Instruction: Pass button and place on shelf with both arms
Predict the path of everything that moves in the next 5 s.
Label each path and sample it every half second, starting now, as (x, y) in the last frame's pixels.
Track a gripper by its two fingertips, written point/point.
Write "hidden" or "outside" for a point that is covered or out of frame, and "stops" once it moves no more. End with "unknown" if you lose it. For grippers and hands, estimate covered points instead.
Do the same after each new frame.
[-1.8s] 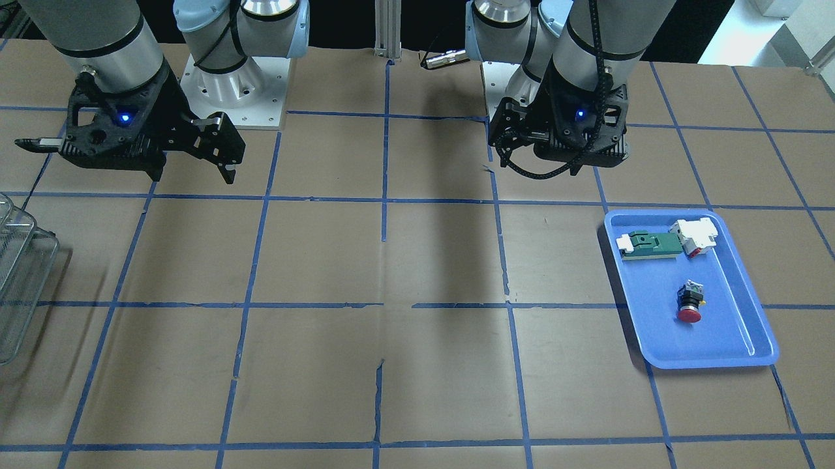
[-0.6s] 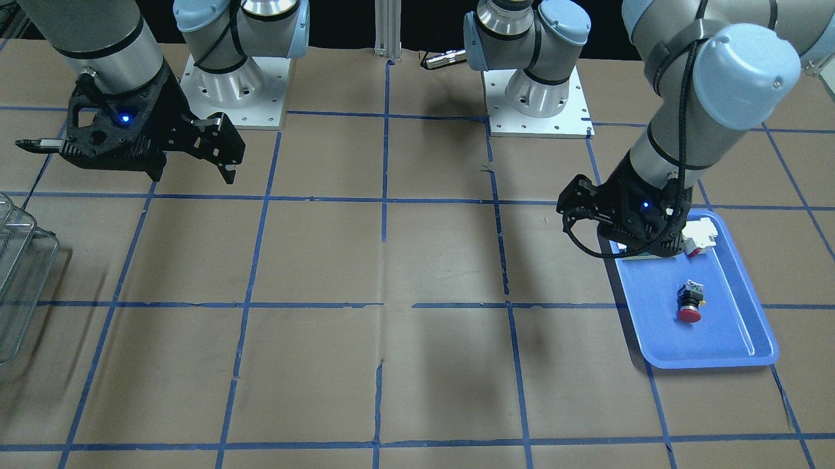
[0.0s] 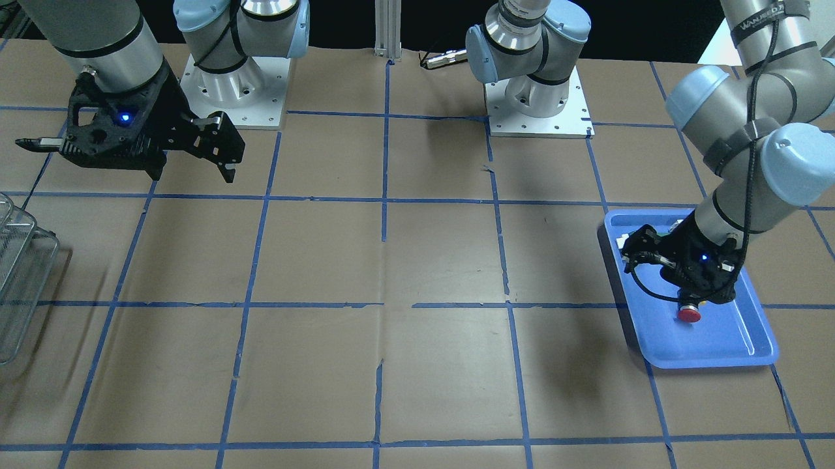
red push button: (690, 301) (690, 301) (690, 301) (690, 301) (678, 303) (645, 307) (587, 302) (492, 275) (399, 226) (329, 181) (311, 149)
robot's left gripper: (676, 294)/(625, 270) (710, 311)/(664, 287) (714, 313)/(673, 290) (702, 309)/(673, 292) (702, 311)/(683, 298) (670, 326)/(656, 306) (555, 313)/(550, 288) (451, 288)/(451, 263) (371, 248)/(371, 223) (337, 204)/(337, 178) (318, 171)/(317, 144)
robot's right gripper: (227, 179)/(161, 177) (227, 178)/(160, 176) (230, 170)/(164, 168) (230, 169)/(165, 167) (230, 167)/(164, 164) (226, 153)/(157, 157) (215, 147)/(147, 172) (190, 147)/(134, 191) (230, 129)/(196, 187) (247, 138)/(228, 193) (265, 127)/(246, 179)

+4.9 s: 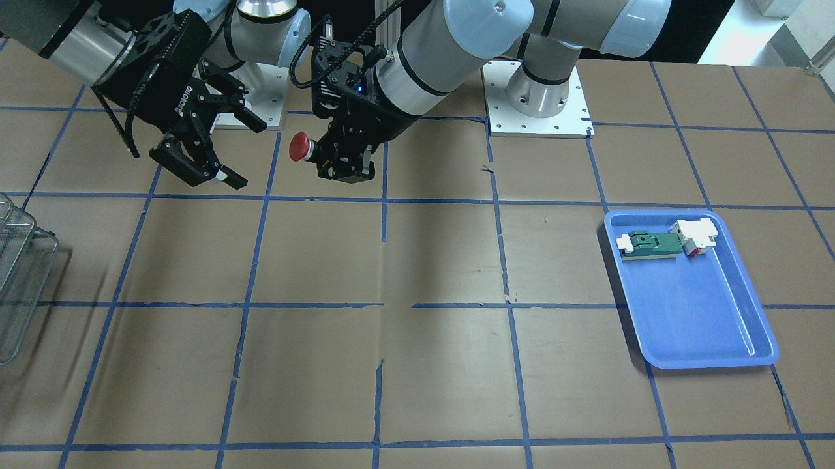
red push button: (313, 151) (302, 139) (295, 128) (291, 118) (290, 115) (290, 113) (229, 136) (165, 159) hidden hidden hidden
robot's left gripper: (322, 175)/(321, 149) (304, 158)/(305, 132) (297, 148)/(300, 122) (298, 145)/(301, 119) (298, 144)/(300, 118) (300, 141)/(303, 109) (311, 148)/(314, 94) (384, 167)/(370, 111) (491, 183)/(453, 137) (574, 170)/(514, 146) (579, 158)/(516, 154)
robot's right gripper: (263, 132)/(244, 184) (282, 115)/(267, 166) (293, 108)/(281, 158) (295, 95)/(283, 144) (297, 96)/(288, 134) (296, 109)/(292, 128) (292, 113)/(287, 133) (177, 152)/(163, 171) (9, 204)/outside outside outside

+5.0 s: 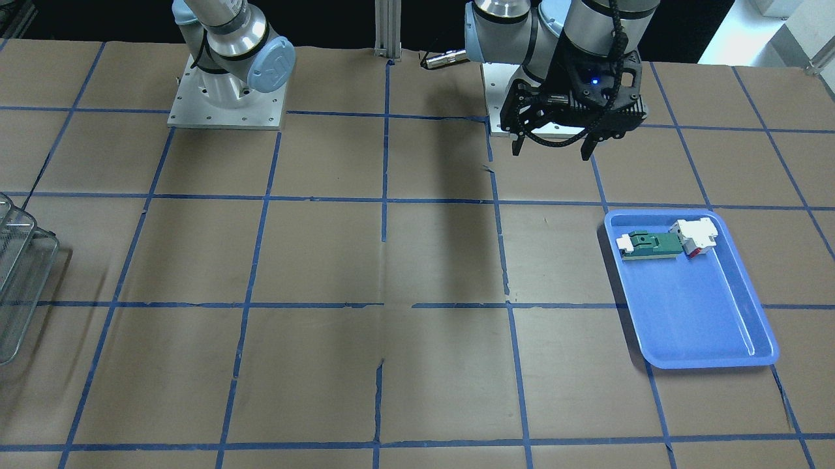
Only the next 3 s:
robot's right gripper: outside outside outside outside (112, 161)/(40, 187) (233, 157)/(164, 167) (241, 167)/(173, 170)

